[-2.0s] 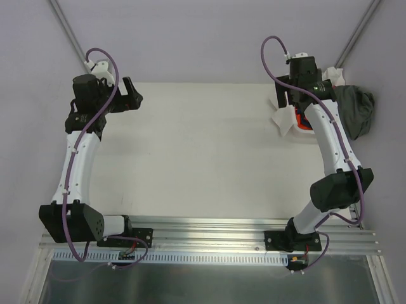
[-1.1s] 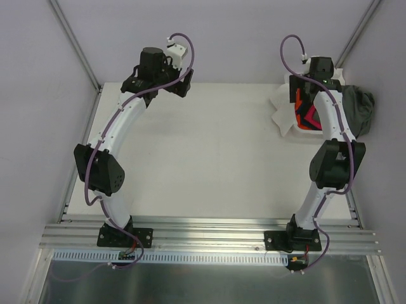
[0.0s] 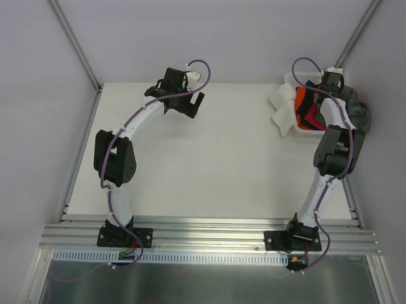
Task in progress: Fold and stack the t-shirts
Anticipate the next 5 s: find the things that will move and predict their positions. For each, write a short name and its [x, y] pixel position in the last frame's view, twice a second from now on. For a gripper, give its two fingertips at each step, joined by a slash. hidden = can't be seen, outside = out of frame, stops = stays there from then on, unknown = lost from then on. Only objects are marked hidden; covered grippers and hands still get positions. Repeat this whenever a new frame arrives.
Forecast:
dark grey t-shirt: [344, 111] [300, 88] [245, 106] [204, 136] [185, 160] [185, 160] [185, 160] [185, 160] [188, 156] [221, 118] [205, 133]
robot's left gripper: [178, 104]/[196, 113] [171, 109]/[190, 117] [136, 94]/[158, 96] [119, 92]/[142, 91] [118, 95]/[140, 94] [133, 116]/[150, 115] [141, 133]/[158, 131] [140, 131]/[158, 128] [135, 130]/[153, 127] [130, 129]/[150, 124] [119, 115]/[140, 110]
robot's right gripper: [339, 110]/[342, 110] [296, 77]/[299, 76] [251, 92]/[253, 91] [216, 112]/[230, 102] [208, 122]/[220, 109] [205, 147]/[214, 140] [209, 157]/[209, 157] [204, 151]/[210, 144] [203, 158]/[203, 158] [223, 93]/[223, 93] [192, 129]/[198, 119]

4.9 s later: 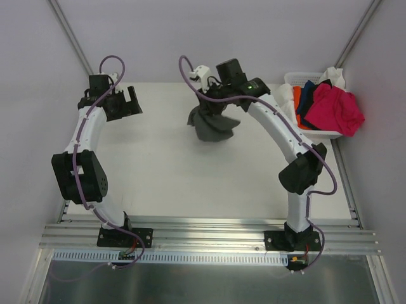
dark grey t-shirt: [212, 123] [185, 159] [185, 159] [185, 159] [185, 159] [185, 159] [191, 156] [226, 98] [208, 129] [195, 153] [195, 153]
robot's left gripper: [121, 117]/[141, 111] [119, 116]/[140, 111] [119, 116]/[140, 111] [121, 119]/[141, 114] [123, 121]/[142, 115] [123, 121]/[142, 115] [123, 121]/[143, 115] [124, 121]/[143, 114] [123, 119]/[142, 113] [127, 120]/[145, 114] [171, 138]/[184, 151]
robot's right gripper: [200, 113]/[202, 110] [206, 133]/[213, 125] [194, 149]/[199, 143] [197, 160]/[202, 155] [196, 158]/[200, 153] [192, 155]/[194, 153] [200, 139]/[200, 139] [220, 74]/[220, 74] [198, 73]/[198, 73] [212, 120]/[223, 107] [226, 135]/[237, 128]

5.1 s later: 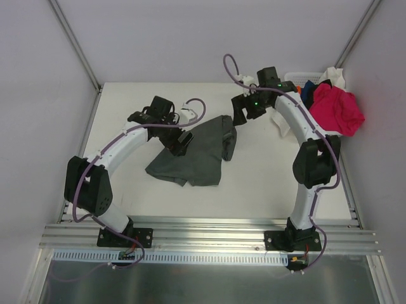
robot's left gripper: [173, 139]/[185, 153] [167, 161]/[178, 174] [127, 153]/[145, 155] [103, 151]/[121, 145] [107, 153]/[124, 146] [107, 152]/[125, 145] [108, 157]/[126, 149] [105, 150]/[123, 142] [103, 154]/[123, 147] [104, 156]/[124, 148] [106, 159]/[125, 151]
robot's right gripper: [233, 125]/[246, 119] [239, 123]/[251, 116] [204, 141]/[210, 130] [174, 171]/[177, 160] [167, 177]/[169, 168] [163, 174]/[163, 173] [182, 168]/[182, 168] [192, 146]/[196, 130] [191, 184]/[192, 171] [192, 173]/[193, 167] [185, 137]/[185, 137]

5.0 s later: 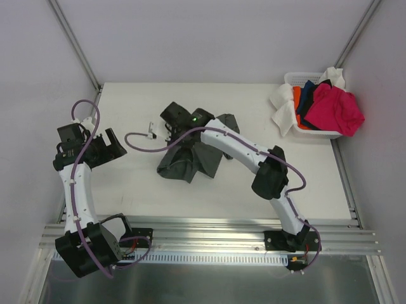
dark grey t-shirt: [198, 149] [202, 141] [229, 153] [234, 156] stops
robot's right gripper: [187, 142]/[187, 142] [214, 86]/[214, 86] [269, 157]/[276, 146] [216, 163]/[217, 152] [197, 175]/[196, 166] [203, 182]/[201, 174] [204, 179]/[203, 177] [203, 175]/[202, 170] [201, 171]/[200, 165] [204, 170]/[204, 170] [206, 140]/[206, 140]

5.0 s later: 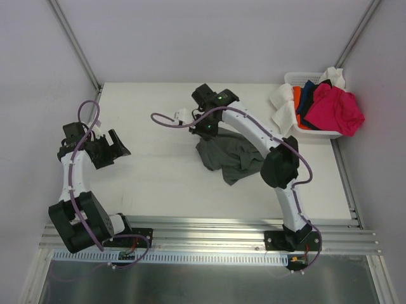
dark grey t-shirt: [233, 153] [236, 137] [237, 126] [224, 107] [205, 115] [210, 157] [213, 157] [214, 157] [212, 155] [207, 150] [203, 146]
robot's left gripper: [113, 161]/[129, 152] [137, 146]/[154, 144] [151, 133]/[168, 138] [148, 136]/[165, 141] [146, 136]/[164, 141] [149, 136]/[165, 141] [163, 153]/[177, 164] [178, 148]/[189, 156] [182, 153]/[190, 160] [182, 149]/[183, 150] [156, 113]/[168, 119]
robot's right gripper: [206, 140]/[206, 140] [219, 91]/[219, 91] [234, 47]/[234, 47] [222, 10]/[222, 10] [260, 9]/[260, 9] [255, 136]/[255, 136] [268, 126]/[268, 126] stops

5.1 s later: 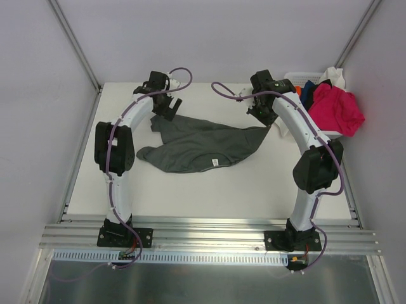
dark grey t-shirt: [202, 144] [202, 144] [202, 145] [202, 145] [202, 145] [202, 146] [201, 148] [202, 142] [215, 121] [225, 113] [230, 130]
robot's left gripper: [153, 109]/[170, 119] [156, 126]/[162, 130] [160, 138]/[167, 146] [160, 131]/[167, 140] [162, 130]/[169, 139] [162, 134]/[169, 142] [165, 143]/[165, 143] [158, 112]/[159, 112] [140, 93]/[141, 94] [131, 74]/[132, 75] [110, 101]/[111, 102]
robot's right gripper: [269, 125]/[269, 125] [269, 125]/[269, 125] [267, 123]/[267, 123] [267, 124]/[267, 124] [265, 123]/[265, 123] [265, 123]/[265, 123] [263, 124]/[263, 124] [266, 111]/[266, 111] [290, 75]/[290, 75] [310, 71]/[310, 71] [336, 94]/[336, 94]

